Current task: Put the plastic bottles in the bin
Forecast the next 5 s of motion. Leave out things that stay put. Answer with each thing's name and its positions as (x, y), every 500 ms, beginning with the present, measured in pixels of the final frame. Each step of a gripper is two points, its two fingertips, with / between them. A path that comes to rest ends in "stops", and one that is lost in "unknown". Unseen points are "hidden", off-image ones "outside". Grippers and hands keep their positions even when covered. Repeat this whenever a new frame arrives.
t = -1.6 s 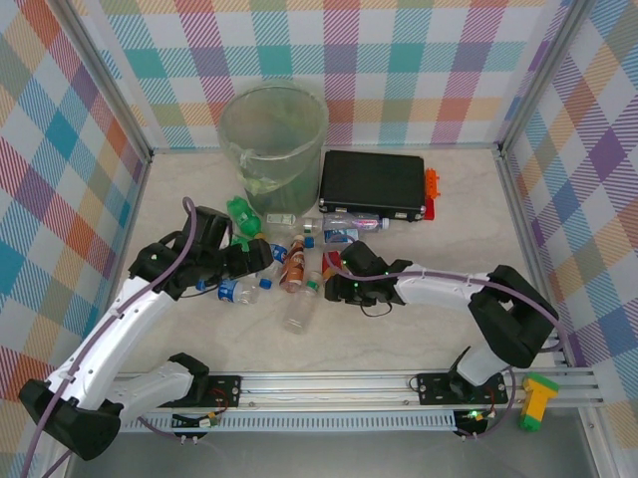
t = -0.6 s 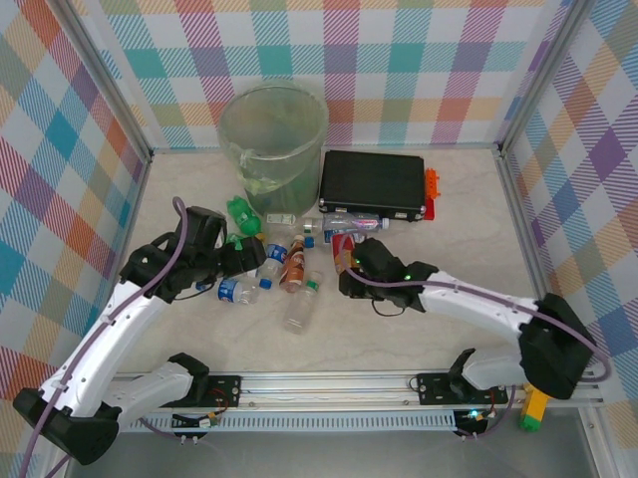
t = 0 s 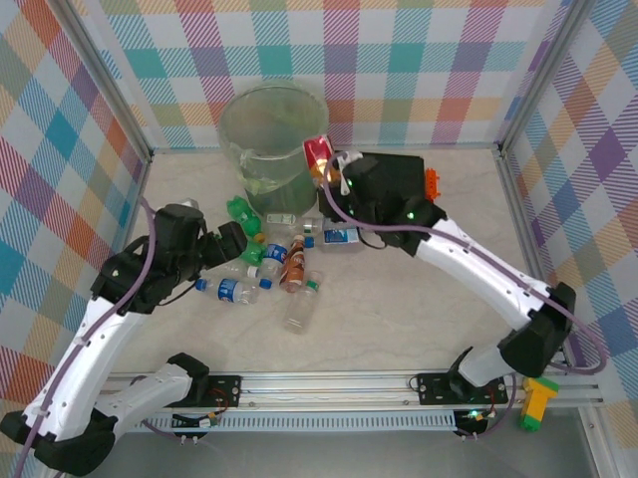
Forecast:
red and gold labelled bottle: (322, 165) hidden hidden hidden (291, 150) (291, 150) (291, 150) (291, 150) (291, 150) (291, 150) hidden
clear bottle with green neck label: (302, 303) (302, 303) (302, 303) (302, 303) (302, 303) (302, 303) (302, 302) (304, 289) (310, 258) (308, 214) (287, 138)
robot's left gripper: (199, 251)/(237, 235) (180, 259)/(219, 242) (177, 260)/(216, 243) (185, 260)/(225, 244) (216, 273)/(251, 262) (262, 292)/(299, 295) (279, 308)/(312, 315) (291, 314)/(313, 320) (302, 304)/(322, 310) (303, 252)/(326, 255) (279, 171)/(302, 170)
robot's right gripper: (325, 195)/(335, 193) (290, 140)/(300, 137) (287, 136)/(297, 134) (281, 136)/(306, 129) (301, 147)/(338, 137) (335, 174)/(373, 165) (370, 186)/(409, 181) (373, 185)/(413, 181) (378, 186)/(418, 183) (377, 196)/(414, 190) (374, 209)/(408, 199)

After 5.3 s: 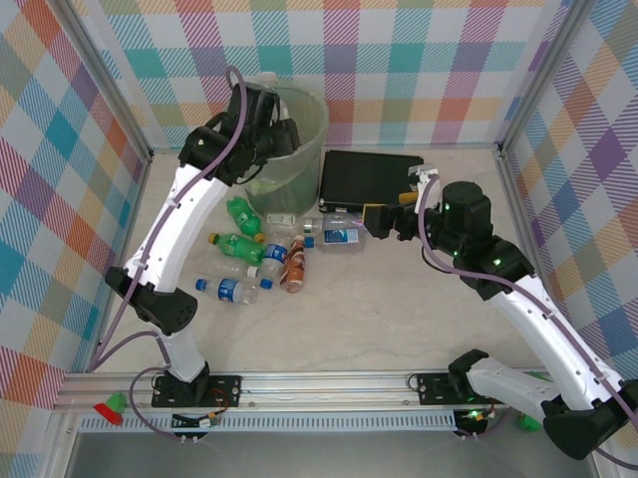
clear bottle with green neck label: (272, 104) hidden (274, 149) (271, 152) stops
robot's left gripper: (265, 137)/(287, 133) (247, 119)/(266, 113) (246, 128)/(272, 119) (227, 131)/(265, 117) (199, 190)/(236, 172) (191, 281)/(218, 251) (211, 314)/(229, 282) (222, 308)/(239, 281) (226, 306)/(241, 281) (216, 301)/(228, 282) (216, 299)/(231, 277)
robot's right gripper: (367, 207)/(400, 198) (365, 203)/(398, 194) (362, 203)/(395, 196) (354, 203)/(385, 197) (344, 204)/(374, 197) (331, 210)/(360, 200) (337, 210)/(366, 199) (342, 217)/(371, 205) stops

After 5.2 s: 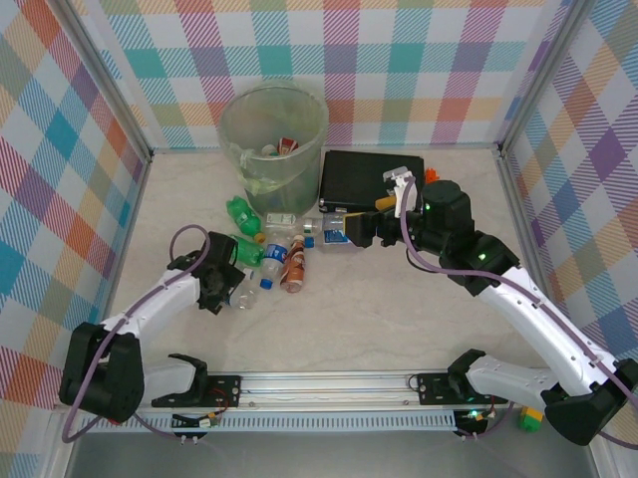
round water bottle with blue label: (226, 294) (223, 297) (202, 269) (202, 189) (241, 124) (269, 112) (276, 121) (282, 132) (287, 141) stops
robot's left gripper: (218, 301)/(233, 280) (222, 305)/(233, 290) (202, 277)/(215, 262) (197, 194)/(213, 179) (236, 124)/(252, 110) (268, 111)/(280, 97) (276, 105)/(286, 89) (269, 108)/(286, 82) (253, 108)/(273, 81) (224, 164)/(254, 138) (210, 214)/(246, 198)
robot's right gripper: (345, 218)/(375, 205) (345, 218)/(375, 205) (345, 218)/(375, 204) (344, 217)/(374, 202) (345, 209)/(376, 194) (350, 208)/(382, 193) (352, 207)/(385, 192) (352, 206)/(385, 192) (353, 207)/(386, 195) (340, 214)/(373, 210) (335, 221)/(359, 238)

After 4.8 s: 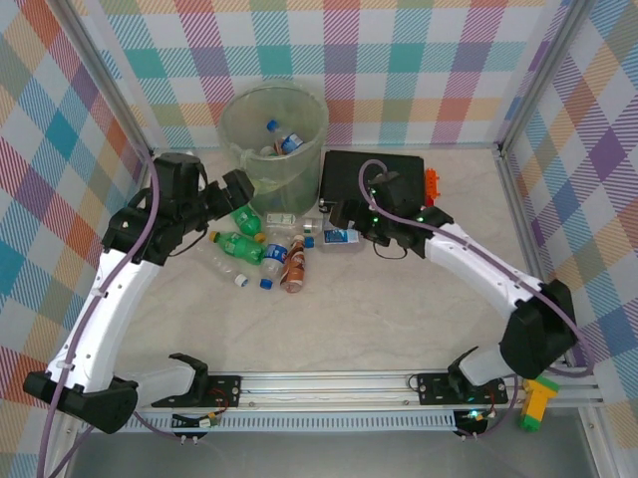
square clear bottle with blue cap: (336, 238) (336, 236) (335, 234) (335, 233) (336, 232) (343, 238) (350, 244) (355, 248) (355, 248) (356, 248) (360, 244)
robot's left gripper: (209, 204)/(244, 185) (210, 225)/(248, 213) (211, 231)/(250, 222) stops
robot's right gripper: (335, 217)/(363, 229) (337, 230)/(354, 253) (333, 226)/(343, 249) (334, 223)/(342, 249) (341, 229)/(348, 253) (348, 238)/(355, 262) (356, 237)/(363, 256) (355, 204)/(367, 227) (352, 230)/(369, 255) (353, 243)/(367, 263) (358, 236)/(368, 250)

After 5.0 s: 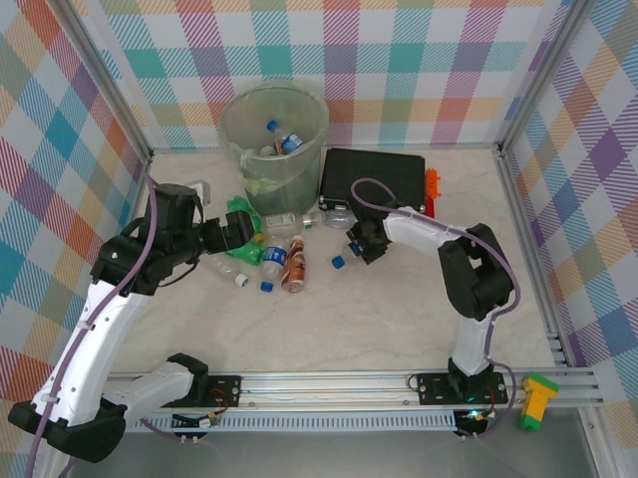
square clear bottle with blue cap: (360, 247) (357, 207) (336, 129) (310, 107) (297, 96) (291, 126) (283, 147) stops
robot's left gripper: (207, 233)/(246, 224) (207, 231)/(246, 222) (206, 227)/(244, 217) (203, 222)/(242, 211) (200, 223)/(239, 210) (199, 226)/(237, 211) (199, 227)/(238, 213) (203, 234)/(241, 220) (206, 248)/(241, 229) (199, 261)/(222, 237) (192, 266)/(209, 241)
robot's right gripper: (356, 241)/(366, 255) (354, 198)/(366, 213) (331, 115)/(346, 128) (297, 92)/(313, 100) (286, 89)/(302, 94) (276, 82)/(309, 90) (276, 86)/(310, 93) (285, 93)/(321, 100) (307, 146)/(342, 150) (318, 165)/(352, 167) (320, 170)/(354, 170)

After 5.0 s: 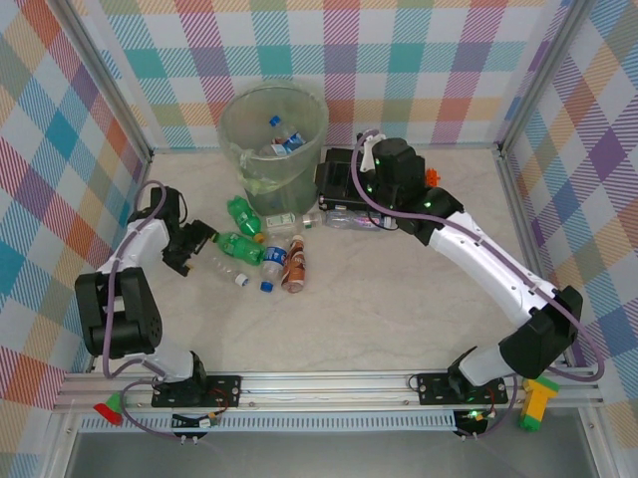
unlabelled clear bottle with white cap: (221, 265) (221, 265) (219, 266) (208, 248) (196, 202) (207, 144) (225, 96) (236, 96) hidden hidden hidden
brown coffee bottle: (294, 265) (294, 265) (304, 265) (311, 264) stops
robot's left gripper: (192, 266)/(209, 241) (200, 266)/(214, 244) (204, 266)/(215, 250) (187, 248)/(198, 232) (165, 189)/(180, 173) (175, 122)/(196, 110) (204, 77)/(225, 70) (221, 76)/(243, 74) (215, 82)/(252, 78) (205, 75)/(245, 68) (203, 114)/(241, 104)
robot's right gripper: (320, 170)/(354, 170) (320, 173)/(354, 173) (320, 174)/(354, 173) (318, 172)/(352, 172) (317, 172)/(351, 172) (316, 170)/(350, 170) (316, 166)/(351, 167) (320, 165)/(355, 166) (318, 167)/(353, 168) (316, 168)/(351, 170) (336, 180)/(369, 191)

